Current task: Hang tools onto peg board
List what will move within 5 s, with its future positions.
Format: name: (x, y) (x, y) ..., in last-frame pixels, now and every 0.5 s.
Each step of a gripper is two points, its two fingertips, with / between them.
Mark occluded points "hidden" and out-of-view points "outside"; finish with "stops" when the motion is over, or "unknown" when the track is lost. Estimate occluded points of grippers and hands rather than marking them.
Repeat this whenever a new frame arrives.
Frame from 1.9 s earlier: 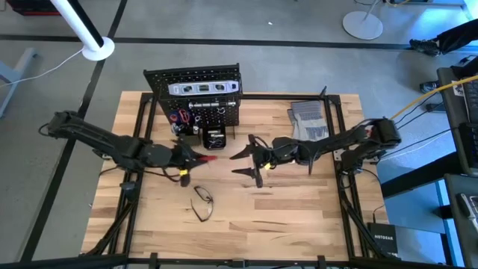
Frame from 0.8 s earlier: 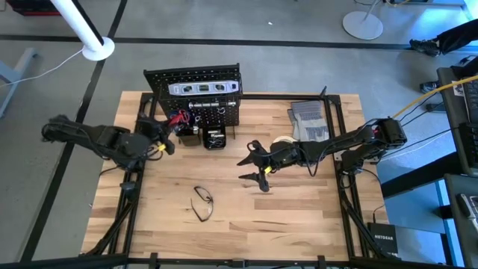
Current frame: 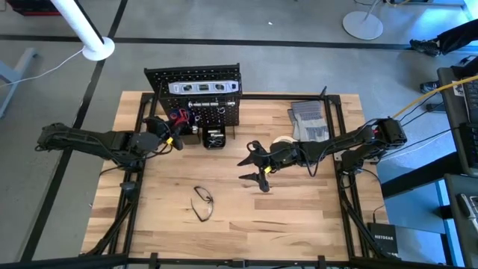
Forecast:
safety glasses: (203, 203) (203, 203) (203, 203) (203, 203) (203, 203) (204, 201) (209, 197) stops
robot's left gripper: (179, 120)/(184, 123) (178, 115)/(184, 120) (184, 130)/(187, 138) (195, 177)/(195, 185) (198, 208)/(196, 217) (202, 207)/(199, 215) (208, 198)/(205, 205) (213, 192)/(210, 199) (207, 198)/(204, 206) (199, 189)/(198, 197) (201, 187)/(201, 194)
robot's right gripper: (239, 177)/(237, 166) (239, 177)/(237, 166) (239, 178)/(238, 166) (238, 178)/(237, 167) (238, 179)/(237, 168) (238, 195)/(237, 184) (226, 203)/(225, 193) (219, 203)/(218, 193) stops

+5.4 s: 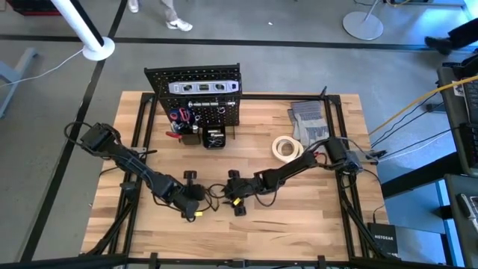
safety glasses: (211, 198) (210, 200) (213, 199) (215, 198) (216, 199) (216, 193) (216, 187) (216, 187) (216, 187) (215, 186) (209, 166)
robot's left gripper: (200, 192)/(200, 193) (201, 204)/(201, 204) (205, 204)/(205, 204) (206, 205)/(206, 205) (207, 203)/(207, 204) (202, 195)/(203, 198) (209, 197)/(208, 201) (210, 195)/(209, 202) (211, 187)/(209, 194) (210, 189)/(208, 196) (209, 189)/(209, 190)
robot's right gripper: (222, 203)/(221, 193) (238, 205)/(235, 193) (229, 210)/(224, 201) (225, 200)/(223, 195) (225, 199)/(225, 197) (232, 195)/(231, 194) (230, 184)/(230, 183) (228, 182)/(228, 181) (228, 183)/(228, 182) (227, 182)/(227, 180) (226, 182)/(227, 177)

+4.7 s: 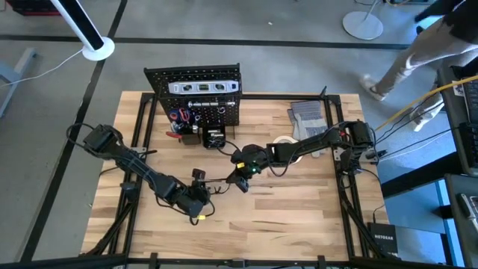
safety glasses: (214, 186) (206, 153) (197, 120) (188, 87) (183, 69) (184, 72) (187, 77) (191, 86) stops
robot's left gripper: (210, 188)/(209, 193) (209, 189)/(209, 189) (201, 171)/(201, 171) (184, 100)/(184, 100) (179, 89)/(179, 89) (180, 91)/(180, 91) (181, 91)/(181, 93) (179, 83)/(179, 92) (181, 78)/(182, 87) (171, 121)/(169, 129) (181, 161)/(179, 168)
robot's right gripper: (226, 182)/(226, 181) (232, 180)/(232, 173) (252, 172)/(252, 161) (250, 169)/(251, 158) (249, 167)/(250, 156) (249, 167)/(250, 156) (249, 167)/(250, 156) (249, 167)/(250, 156) (249, 167)/(250, 156) (254, 168)/(255, 156) (279, 170)/(282, 157)

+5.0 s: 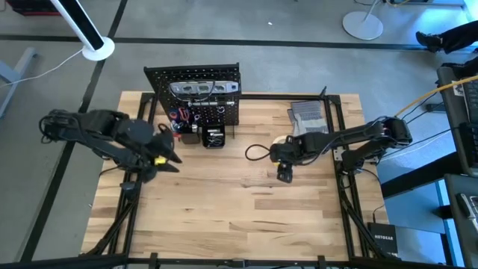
white tape roll: (285, 147) (285, 147) (284, 147) (274, 150) (263, 161) (255, 172) (250, 182) (242, 186) (237, 184) (233, 166) (222, 117)
robot's left gripper: (181, 161)/(179, 168) (186, 168)/(187, 174) (197, 172)/(197, 178) (205, 171)/(205, 178) (221, 181)/(220, 188) (224, 181)/(222, 193) (225, 183)/(223, 195) (227, 178)/(225, 189) (232, 180)/(229, 188) (228, 179)/(227, 182) (213, 122)/(214, 126)
robot's right gripper: (279, 170)/(282, 157) (281, 166)/(285, 154) (282, 161)/(283, 157) (266, 165)/(266, 161) (257, 180)/(257, 177) (254, 186)/(253, 182) (250, 200)/(249, 196) (242, 199)/(241, 196) (240, 201)/(238, 197) (251, 193)/(247, 185) (260, 174)/(258, 164)

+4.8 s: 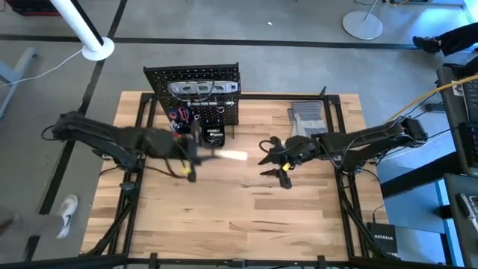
white tape roll: (231, 155) (215, 78) (221, 73) (221, 76) stops
robot's left gripper: (222, 154)/(222, 158) (199, 73)/(201, 78) (209, 68)/(211, 72) (210, 71)/(211, 75) (208, 77)/(210, 80) (210, 76)/(213, 81) (201, 70)/(205, 78) (200, 72)/(203, 80) (196, 74)/(199, 82) (191, 94)/(191, 103) (177, 150)/(175, 158)
robot's right gripper: (261, 175)/(259, 167) (256, 175)/(254, 166) (255, 174)/(254, 166) (255, 174)/(254, 166) (255, 174)/(254, 166) (255, 174)/(254, 166) (255, 174)/(254, 166) (255, 174)/(254, 166) (255, 175)/(254, 166) (261, 174)/(260, 165) (283, 172)/(285, 164)

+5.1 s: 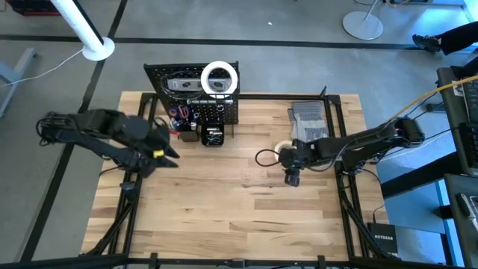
white tape roll: (287, 152) (277, 165) (266, 177) (258, 187) (251, 195) (246, 203) (239, 187) (226, 130) (212, 65) (220, 77) (218, 79)
robot's left gripper: (179, 156)/(178, 163) (188, 175)/(187, 182) (198, 174)/(199, 182) (235, 192)/(233, 201) (241, 187)/(238, 198) (244, 196)/(242, 201) (234, 189)/(233, 193) (210, 119)/(212, 123) (201, 63)/(202, 66) (210, 73)/(211, 76) (209, 77)/(210, 79)
robot's right gripper: (283, 170)/(285, 162) (284, 168)/(286, 161) (272, 182)/(272, 179) (260, 205)/(259, 202) (252, 209)/(251, 206) (251, 212)/(249, 208) (264, 210)/(259, 200) (259, 188)/(257, 175) (257, 185)/(256, 172) stops

